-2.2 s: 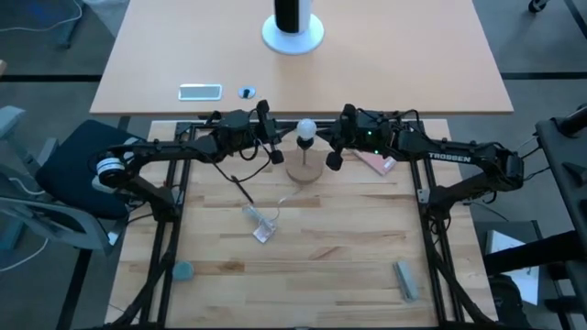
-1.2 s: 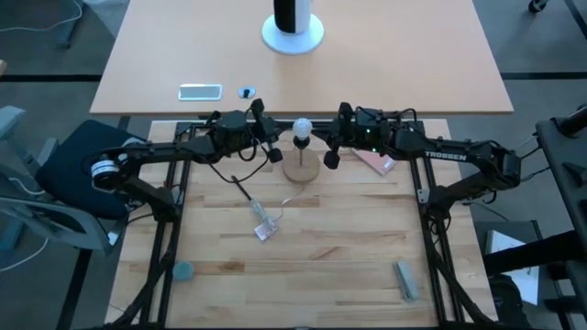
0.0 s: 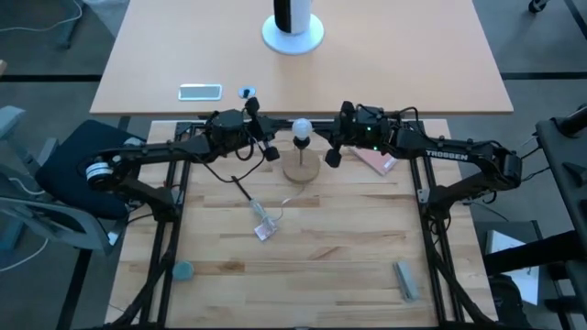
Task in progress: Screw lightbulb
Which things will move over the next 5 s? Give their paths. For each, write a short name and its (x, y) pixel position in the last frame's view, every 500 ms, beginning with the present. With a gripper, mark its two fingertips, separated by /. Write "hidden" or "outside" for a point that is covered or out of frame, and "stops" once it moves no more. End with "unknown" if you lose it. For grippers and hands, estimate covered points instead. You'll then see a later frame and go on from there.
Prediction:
robot's left gripper: (288, 121)/(288, 121) (294, 127)/(294, 127) (290, 130)/(290, 130) (292, 124)/(292, 124) (294, 131)/(294, 131) (291, 122)/(291, 122) (296, 131)/(296, 131) (292, 125)/(292, 125) (297, 128)/(297, 128) (291, 123)/(291, 123) (295, 126)/(295, 126)

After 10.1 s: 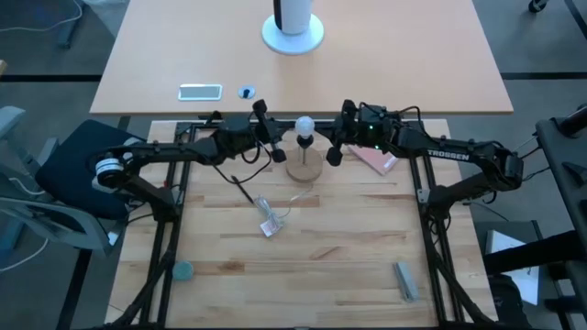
robot's left gripper: (295, 123)/(295, 123) (297, 128)/(297, 128) (294, 121)/(294, 121) (297, 132)/(297, 132) (291, 118)/(291, 118) (296, 125)/(296, 125) (297, 128)/(297, 128) (294, 125)/(294, 125) (296, 130)/(296, 130) (299, 132)/(299, 132) (300, 134)/(300, 134)
robot's right gripper: (315, 129)/(315, 128) (316, 126)/(316, 126) (315, 130)/(315, 129) (317, 126)/(317, 126) (314, 129)/(314, 129) (314, 129)/(314, 129) (316, 125)/(316, 125) (323, 132)/(323, 132) (315, 138)/(317, 133) (306, 139)/(310, 127) (303, 136)/(306, 125)

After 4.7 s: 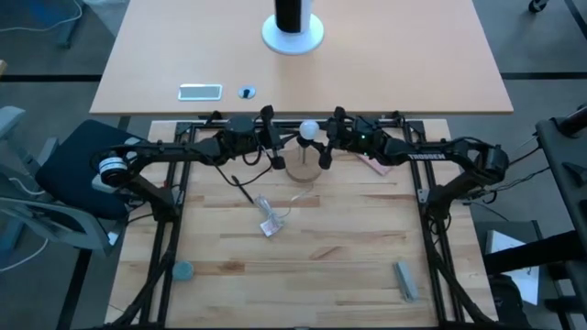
white lightbulb: (309, 131) (306, 129) (324, 124) (342, 153) (351, 182) (353, 186) stops
robot's left gripper: (300, 133)/(300, 133) (297, 134)/(297, 134) (279, 141)/(279, 141) (280, 140)/(280, 140) (280, 140)/(280, 140) (280, 140)/(280, 140) (278, 137)/(278, 137) (266, 146)/(266, 146) (239, 178)/(239, 178) (231, 171)/(231, 171) (189, 135)/(189, 135)
robot's right gripper: (304, 138)/(308, 125) (303, 134)/(306, 125) (318, 129)/(321, 121) (342, 163)/(345, 156) (356, 191)/(359, 184) (356, 194)/(359, 187) (355, 191)/(359, 182) (350, 176)/(352, 167) (367, 187)/(367, 179) (366, 179)/(366, 175) (371, 181)/(371, 177)

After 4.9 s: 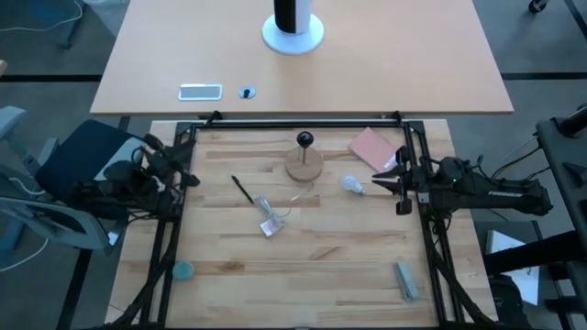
robot's left gripper: (195, 140)/(195, 140) (166, 127)/(166, 127) (156, 128)/(156, 128) (171, 127)/(171, 127) (163, 122)/(163, 122) (170, 116)/(170, 116) (154, 113)/(154, 113) (158, 113)/(158, 113) (162, 114)/(162, 114) (154, 114)/(154, 114) (156, 114)/(156, 114)

